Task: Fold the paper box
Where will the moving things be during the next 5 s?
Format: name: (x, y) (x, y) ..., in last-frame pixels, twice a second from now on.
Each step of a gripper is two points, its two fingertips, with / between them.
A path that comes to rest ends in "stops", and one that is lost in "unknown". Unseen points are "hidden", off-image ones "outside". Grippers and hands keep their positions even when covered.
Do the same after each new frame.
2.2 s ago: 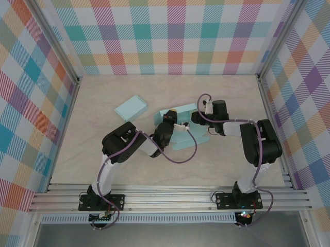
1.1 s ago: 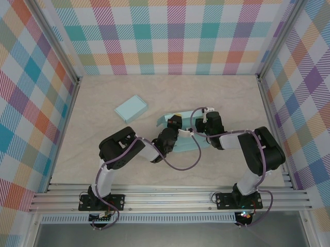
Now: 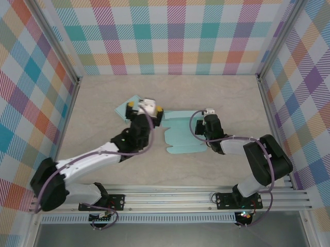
light blue paper box: (184, 130) (182, 131) (180, 133) (178, 134) (178, 133) (177, 135) (176, 135) (176, 136) stops
robot's left gripper: (134, 103)/(155, 106) (132, 118)/(151, 115) (139, 123)/(158, 121) (148, 121)/(165, 118) (137, 131)/(154, 126) (151, 136)/(159, 134) (158, 128)/(163, 127) (160, 129)/(164, 128) (146, 135)/(156, 131) (153, 132)/(160, 130) (159, 129)/(163, 128)
robot's right gripper: (199, 121)/(199, 121) (196, 127)/(196, 127) (195, 127)/(195, 127) (194, 127)/(194, 127) (195, 128)/(195, 128) (193, 128)/(193, 128) (193, 128)/(193, 128) (192, 129)/(192, 129) (191, 129)/(191, 129) (190, 130)/(191, 130) (189, 132)/(189, 132)

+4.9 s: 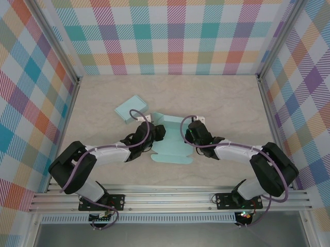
light blue paper box: (173, 136) (173, 133) (172, 131) (170, 135) (167, 136) (169, 136) (171, 135) (169, 133) (167, 132) (160, 133) (152, 135)
robot's left gripper: (159, 128)/(163, 127) (160, 131)/(165, 130) (150, 133)/(158, 133) (118, 117)/(125, 115) (132, 120)/(137, 119) (147, 124)/(150, 124) (150, 131)/(153, 131) (153, 126)/(158, 127) (152, 122)/(155, 123) (149, 119)/(149, 119) (135, 119)/(135, 119)
robot's right gripper: (189, 131)/(190, 131) (191, 129)/(191, 129) (189, 125)/(189, 125) (187, 126)/(187, 126) (183, 127)/(183, 127) (184, 125)/(184, 125) (183, 125)/(184, 125) (182, 125)/(182, 125) (181, 125)/(181, 125) (177, 127)/(177, 127) (166, 130)/(166, 130)

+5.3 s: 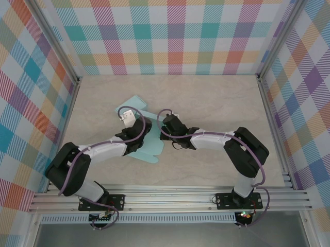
light blue paper box: (147, 136) (148, 140) (149, 144) (149, 145) (148, 144) (161, 141) (172, 139) (173, 132) stops
robot's left gripper: (133, 122)/(133, 122) (130, 128)/(137, 127) (133, 130)/(140, 129) (134, 129)/(136, 128) (131, 127)/(135, 126) (138, 128)/(154, 124) (139, 129)/(156, 125) (135, 128)/(152, 123) (133, 128)/(150, 123) (128, 126)/(145, 121) (129, 124)/(143, 120)
robot's right gripper: (164, 130)/(164, 130) (164, 135)/(164, 135) (165, 137)/(165, 137) (166, 137)/(166, 137) (164, 136)/(165, 136) (179, 135)/(179, 135) (188, 134)/(188, 134) (185, 128)/(186, 128) (186, 125)/(186, 125) (186, 125)/(186, 125) (182, 127)/(190, 121)

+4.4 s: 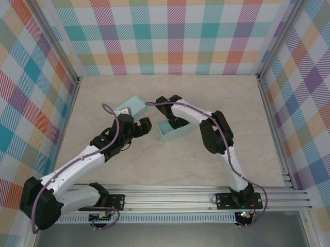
light blue paper box: (175, 129) (174, 131) (174, 131) (174, 132) (174, 132) (177, 132) (182, 129) (185, 129) stops
robot's left gripper: (129, 126)/(146, 121) (128, 125)/(143, 121) (137, 119)/(146, 117) (149, 121)/(151, 120) (152, 129)/(153, 128) (163, 141)/(164, 141) (172, 143)/(178, 143) (150, 100)/(161, 104) (168, 106)/(173, 115) (170, 106)/(174, 114) (174, 107)/(176, 112)
robot's right gripper: (186, 125)/(186, 125) (184, 128)/(190, 123) (179, 110)/(190, 104) (205, 136)/(211, 136) (188, 142)/(190, 143) (187, 128)/(189, 128) (196, 114)/(199, 116) (213, 117)/(221, 120) (210, 126)/(219, 127) (203, 131)/(212, 131) (202, 132)/(208, 131)

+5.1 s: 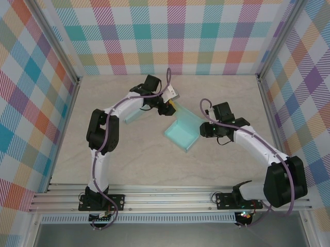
light blue paper box: (186, 129) (187, 123) (184, 120) (181, 117) (179, 118) (178, 116) (176, 115) (179, 112) (179, 110) (177, 113) (173, 118)
robot's left gripper: (175, 108)/(176, 112) (177, 112)/(177, 112) (171, 103)/(174, 106) (171, 102)/(171, 102) (164, 105)/(164, 105) (162, 107)/(162, 107) (163, 107)/(163, 107) (165, 104)/(165, 104) (165, 104)/(165, 104) (164, 109)/(164, 109) (158, 121)/(165, 121)
robot's right gripper: (202, 131)/(206, 130) (203, 127)/(203, 127) (197, 119)/(197, 119) (195, 117)/(196, 117) (195, 111)/(196, 110) (191, 108)/(194, 108) (191, 107)/(193, 107) (189, 103)/(192, 103) (188, 104)/(190, 104) (187, 110)/(189, 110) (185, 119)/(185, 119)

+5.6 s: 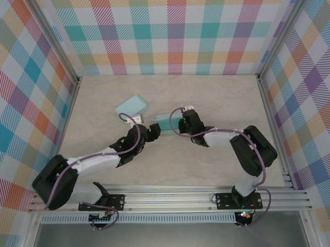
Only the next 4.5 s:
robot's left gripper: (142, 128)/(156, 125) (143, 109)/(158, 107) (156, 115)/(165, 115) (155, 124)/(161, 124) (154, 123)/(161, 123) (143, 119)/(150, 119) (151, 120)/(156, 120) (156, 122)/(162, 121) (122, 114)/(140, 108) (100, 119)/(119, 111)
robot's right gripper: (183, 121)/(184, 121) (180, 126)/(185, 125) (180, 131)/(191, 128) (186, 124)/(201, 124) (178, 122)/(191, 123) (178, 125)/(187, 126) (178, 126)/(183, 127) (182, 134)/(190, 134) (167, 139)/(178, 132) (167, 145)/(173, 134)

